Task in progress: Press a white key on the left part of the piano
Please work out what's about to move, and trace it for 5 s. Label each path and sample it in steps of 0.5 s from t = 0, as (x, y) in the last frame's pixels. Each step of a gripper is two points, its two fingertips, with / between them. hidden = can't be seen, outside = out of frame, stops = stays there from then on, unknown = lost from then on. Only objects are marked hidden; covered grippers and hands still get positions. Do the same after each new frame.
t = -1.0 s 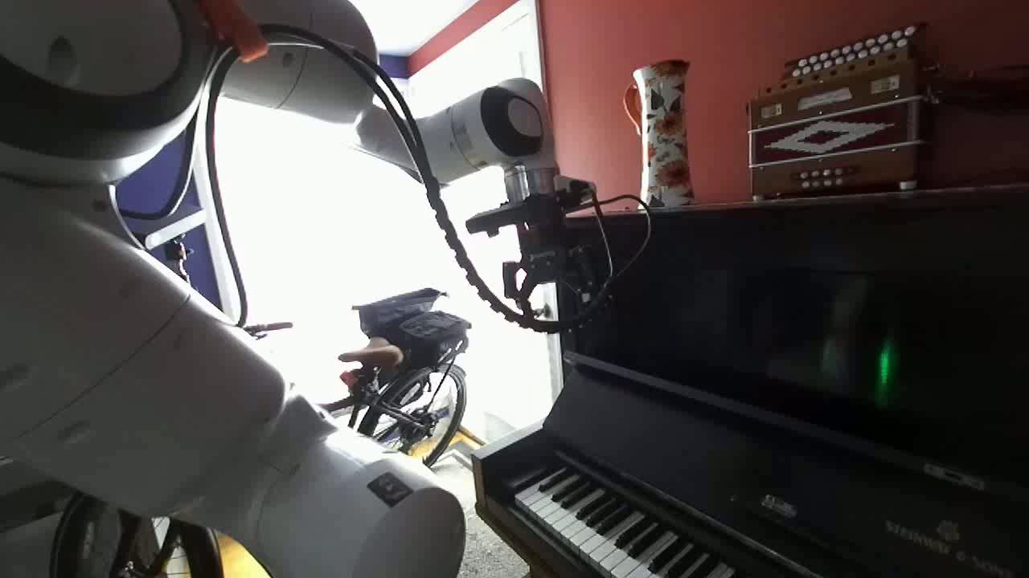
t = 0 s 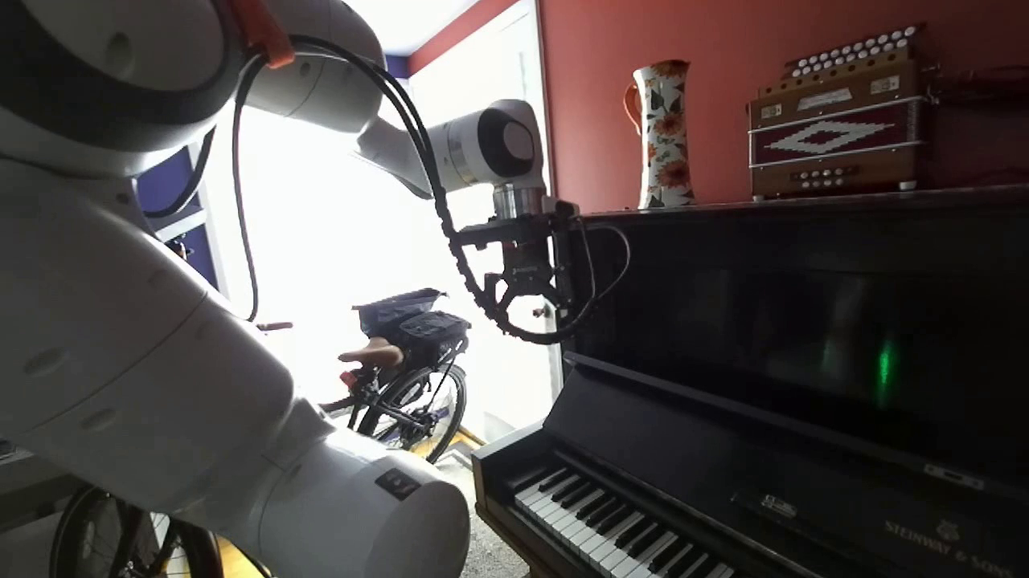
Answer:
gripper: (564, 334)/(513, 337) (514, 386)/(466, 384) (513, 390)/(465, 387) (527, 440)/(484, 431) (545, 478)/(506, 465) (546, 486)/(508, 473) (552, 496)/(525, 484) (544, 503)/(540, 501) (550, 511)/(549, 511) (552, 513)/(551, 513) (556, 518)/(555, 518)

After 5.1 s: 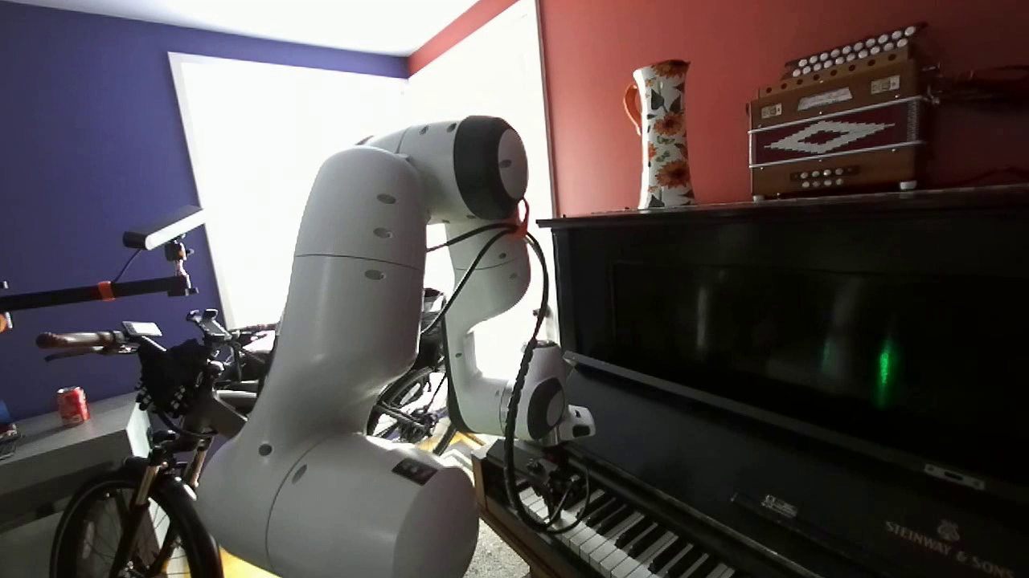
gripper: (556, 518)/(555, 518) (556, 522)/(555, 522) (556, 522)/(555, 522) (556, 522)/(555, 522) (554, 518)/(554, 518) (557, 502)/(556, 501) (565, 487)/(554, 482) (573, 474)/(542, 463) (571, 456)/(534, 446) (558, 434)/(518, 426) (552, 412)/(510, 406)

